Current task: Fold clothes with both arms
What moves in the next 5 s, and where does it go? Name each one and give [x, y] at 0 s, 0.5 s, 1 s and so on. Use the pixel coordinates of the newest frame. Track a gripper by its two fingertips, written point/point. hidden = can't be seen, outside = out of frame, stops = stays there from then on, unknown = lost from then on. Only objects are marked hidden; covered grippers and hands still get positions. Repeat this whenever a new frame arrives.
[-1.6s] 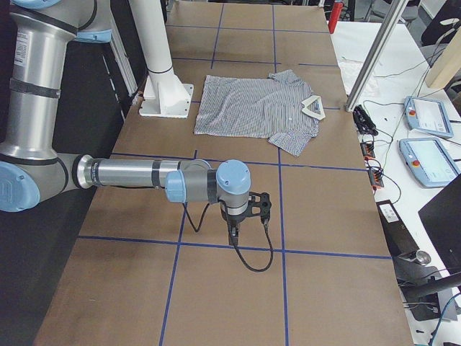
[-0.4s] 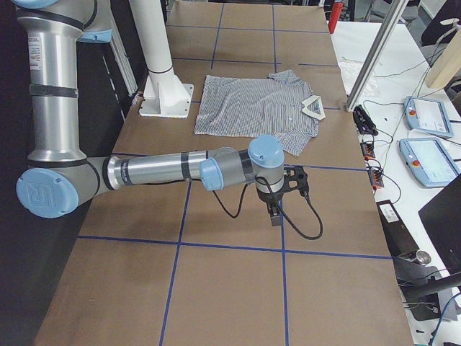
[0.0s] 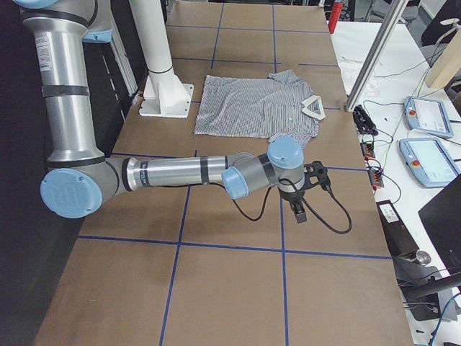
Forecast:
robot's right gripper: [290, 195]/[299, 218] [313, 154]/[319, 174] [314, 137]/[316, 153] [306, 145]/[307, 156] [300, 146]/[301, 155] [298, 148]/[299, 156] [297, 149]/[298, 158] [297, 150]/[298, 157] [299, 149]/[299, 149] [299, 127]/[299, 127] [299, 110]/[299, 110]

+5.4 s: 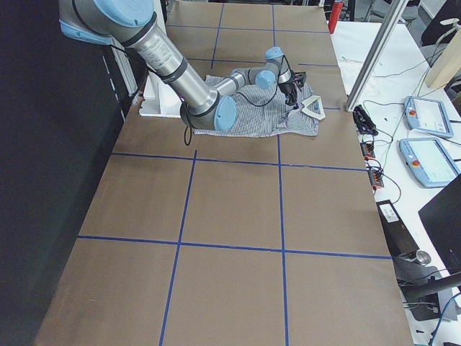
robot's left gripper: outside outside outside [301, 6]/[295, 11] [298, 36]/[294, 41] [289, 59]/[290, 63] [289, 69]/[290, 73] [289, 70]/[290, 74] [290, 72]/[290, 74] [292, 73]/[292, 73] [297, 75]/[297, 75]
robot's right gripper: [296, 109]/[296, 109] [299, 104]/[298, 108] [314, 95]/[315, 107] [328, 111]/[334, 126] [332, 143]/[342, 160] [330, 147]/[340, 164] [329, 148]/[339, 166] stops

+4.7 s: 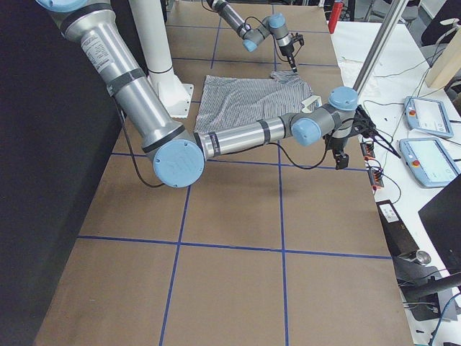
robot's left gripper: [294, 74]/[294, 74] [296, 80]/[296, 81] [291, 91]/[291, 91] [292, 86]/[293, 91] [297, 74]/[296, 81] [294, 74]/[294, 77] [289, 76]/[290, 78] [284, 80]/[285, 82] stops

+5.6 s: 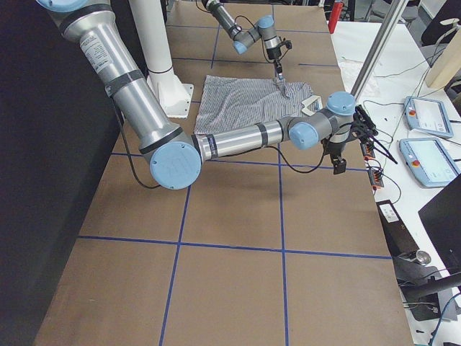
robot's left gripper: [280, 81]/[280, 81] [277, 83]/[277, 83] [272, 82]/[273, 85] [268, 81]/[269, 83] [274, 76]/[273, 79] [282, 69]/[281, 72] stops
robot's right gripper: [326, 155]/[336, 173] [326, 156]/[335, 174] [326, 156]/[335, 174] [326, 151]/[334, 169] [316, 131]/[319, 148] [295, 121]/[295, 133] [285, 117]/[286, 127] [283, 119]/[284, 126] [283, 122]/[284, 128] [284, 124]/[284, 125] [282, 121]/[282, 121]

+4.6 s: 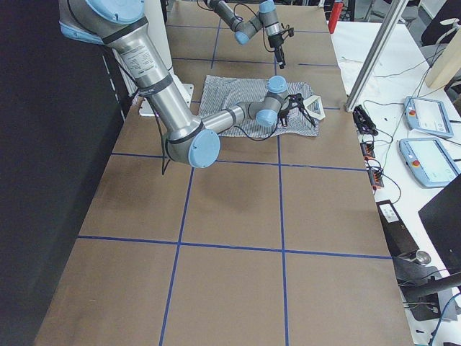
robot's left gripper: [283, 68]/[281, 71] [283, 68]/[281, 71] [283, 68]/[281, 71] [282, 68]/[280, 71] [265, 63]/[263, 66] [236, 62]/[234, 64] [215, 72]/[215, 75] [208, 76]/[208, 79] stops
robot's right gripper: [284, 124]/[284, 124] [281, 120]/[281, 120] [274, 117]/[275, 121] [267, 105]/[271, 118] [253, 104]/[253, 118] [226, 106]/[221, 120] [216, 111]/[210, 125] stops

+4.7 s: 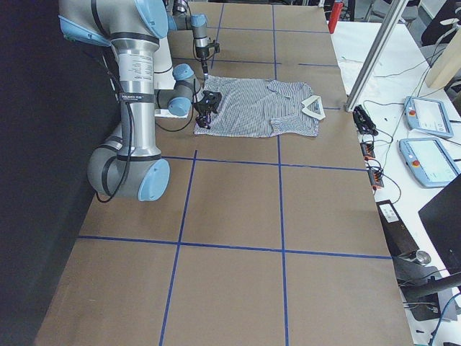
robot's left gripper: [206, 78]/[206, 81] [206, 79]/[206, 80] [207, 79]/[207, 79] [208, 79]/[208, 79] [208, 79]/[208, 79] [208, 78]/[208, 78] [208, 78]/[208, 78] [207, 78]/[208, 78] [207, 78]/[207, 78] [207, 75]/[207, 75] [199, 46]/[199, 46]
robot's right gripper: [216, 114]/[209, 128] [216, 115]/[209, 129] [213, 117]/[206, 130] [202, 126]/[196, 135] [197, 128]/[191, 137] [197, 127]/[191, 135] [198, 128]/[194, 136] [201, 129]/[197, 136] [200, 131]/[200, 132] [201, 128]/[201, 128] [197, 105]/[197, 105]

